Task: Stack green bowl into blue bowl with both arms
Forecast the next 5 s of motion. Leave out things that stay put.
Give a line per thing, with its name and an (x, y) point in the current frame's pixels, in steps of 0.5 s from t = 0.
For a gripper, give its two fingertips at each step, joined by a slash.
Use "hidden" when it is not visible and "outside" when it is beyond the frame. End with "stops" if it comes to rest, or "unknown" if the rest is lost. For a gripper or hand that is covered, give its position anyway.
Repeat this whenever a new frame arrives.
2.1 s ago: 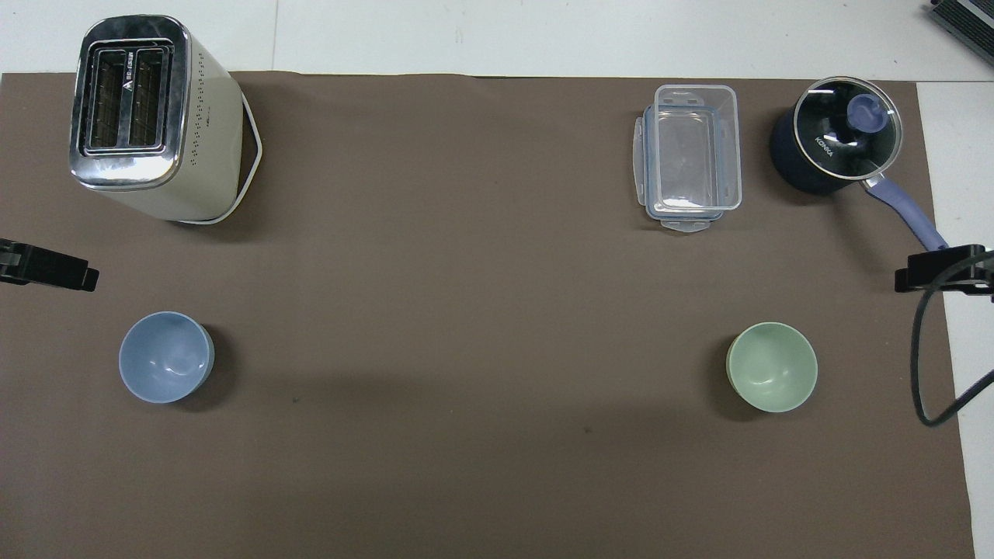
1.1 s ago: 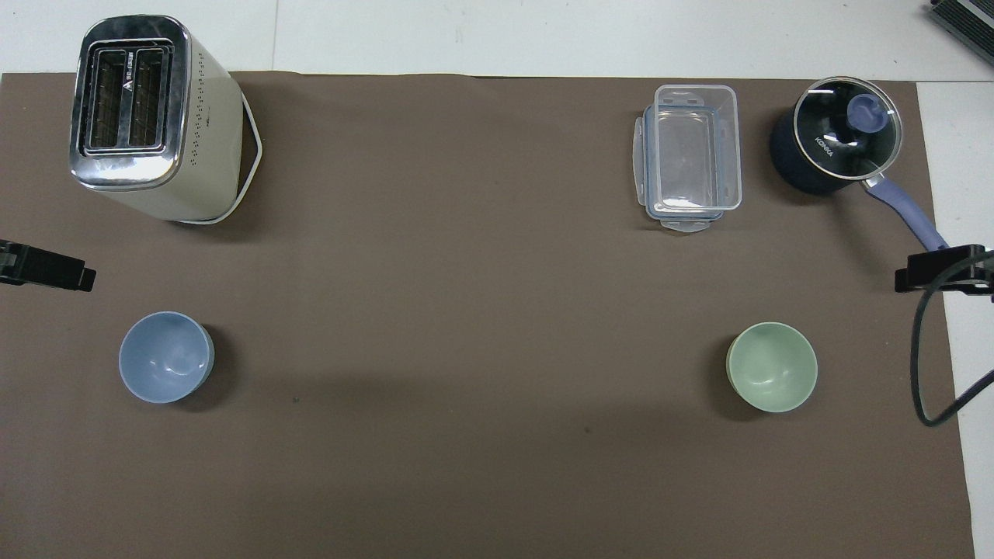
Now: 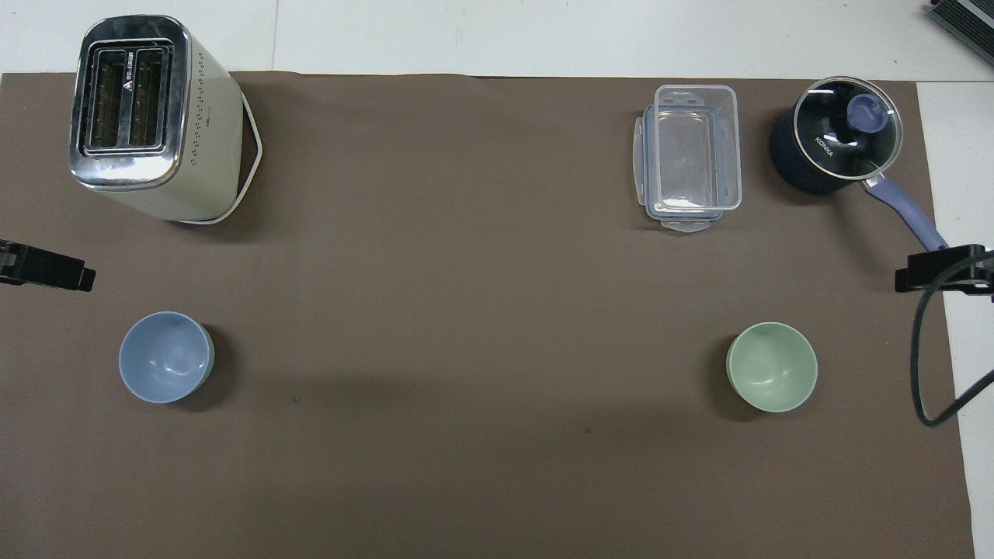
robot's left gripper: (83, 278)/outside (83, 278)/outside (83, 278)/outside (83, 278)/outside (82, 278)/outside (82, 278)/outside (82, 278)/outside (73, 278)/outside (76, 280)/outside (102, 296)/(33, 288) (112, 319)/(51, 311)

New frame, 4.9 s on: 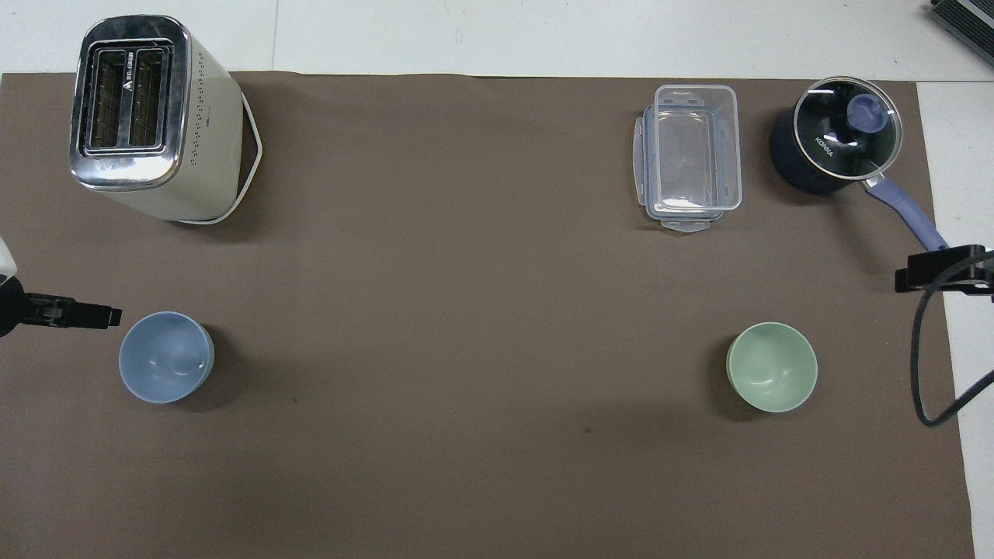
blue bowl: (166, 357) (166, 357) (166, 357) (166, 357) (164, 356) (163, 356) (168, 350) (201, 342) (276, 339) (365, 346) (446, 365)
robot's left gripper: (111, 313)/(49, 306) (110, 333)/(55, 324) (119, 337)/(67, 331) (136, 342)/(85, 337) (137, 347)/(112, 344) (128, 347)/(126, 347) (127, 339)/(124, 339) (154, 329)/(151, 329) (228, 327)/(226, 327) (316, 338)/(313, 338) (405, 362)/(403, 362)

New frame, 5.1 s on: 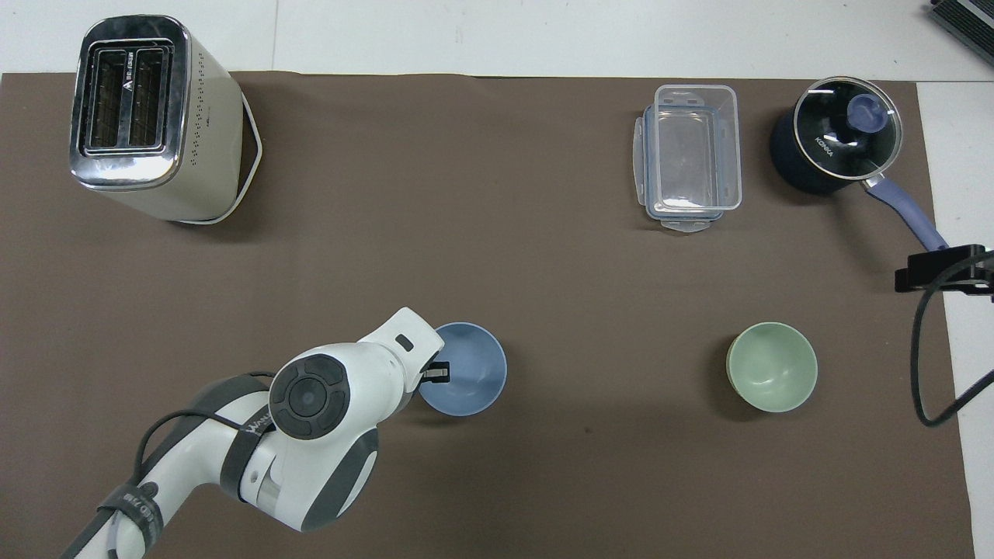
robot's left gripper: (417, 364)/(414, 364) (426, 367)/(423, 367) (437, 366)/(408, 367) (401, 349)/(341, 348) (274, 305)/(204, 296) (152, 261)/(70, 247) (116, 252)/(30, 236) (105, 254)/(18, 240) (102, 259)/(16, 245) stops
robot's right gripper: (992, 291)/(903, 281) (992, 291)/(903, 281) (992, 291)/(903, 281) (992, 291)/(903, 281) (991, 292)/(901, 283) (986, 293)/(897, 290) outside/(904, 286) (992, 290)/(903, 287) (904, 307)/(832, 307) (849, 341)/(793, 346) (833, 360)/(794, 364)

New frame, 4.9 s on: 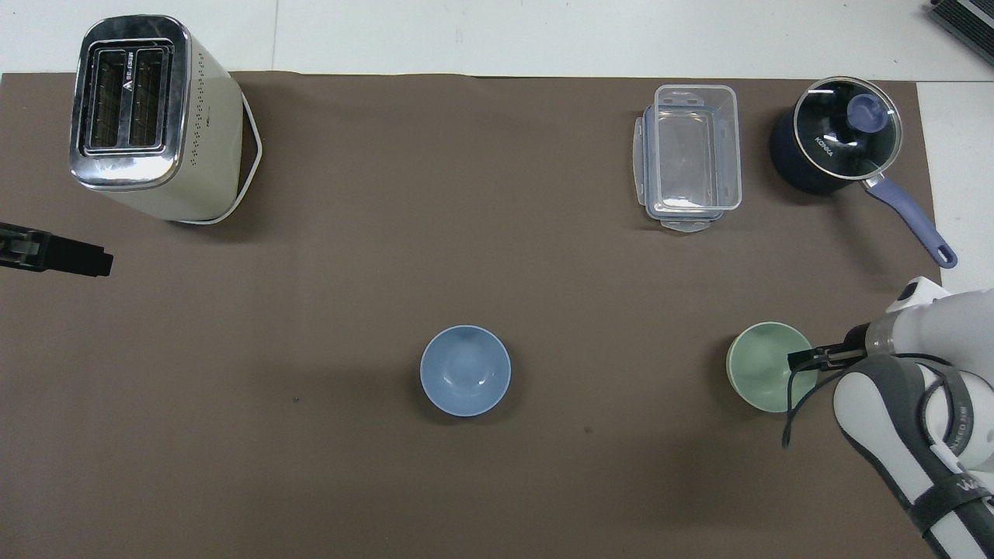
green bowl: (772, 366) (775, 366) (788, 346) (702, 325) (596, 331) (501, 351) (464, 361) (462, 368) stops
robot's right gripper: (842, 357)/(791, 363) (813, 360)/(807, 361) (830, 340)/(827, 340) (752, 320)/(749, 321) (641, 334)/(637, 334) (550, 359)/(547, 359) (511, 364)/(509, 364) (509, 375)/(506, 374) (514, 382)/(511, 381) (507, 382)/(504, 382) (514, 383)/(499, 382)

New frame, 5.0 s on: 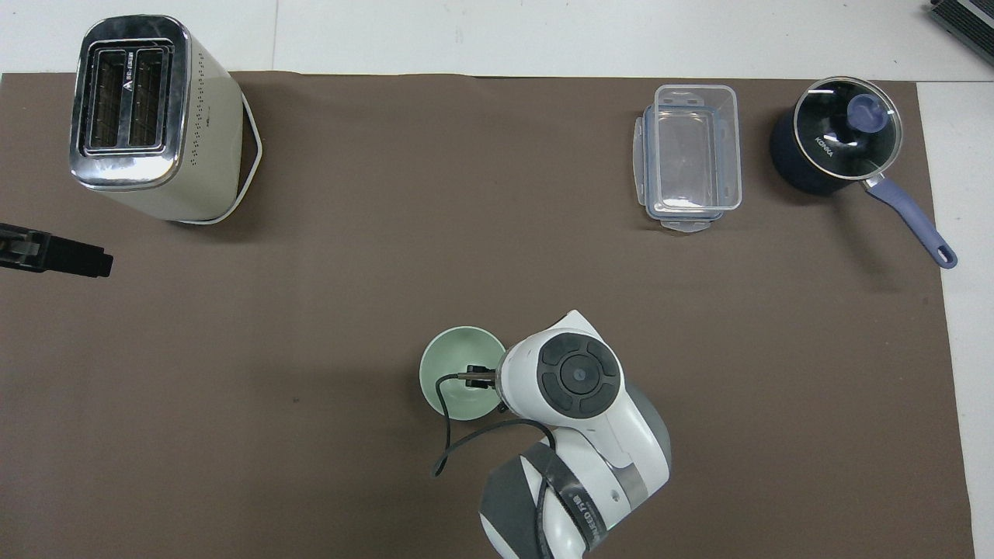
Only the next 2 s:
robot's right gripper: (515, 383)/(497, 382) (571, 338)/(511, 329) (700, 293)/(633, 278) (843, 271)/(768, 253) (946, 267)/(858, 252)

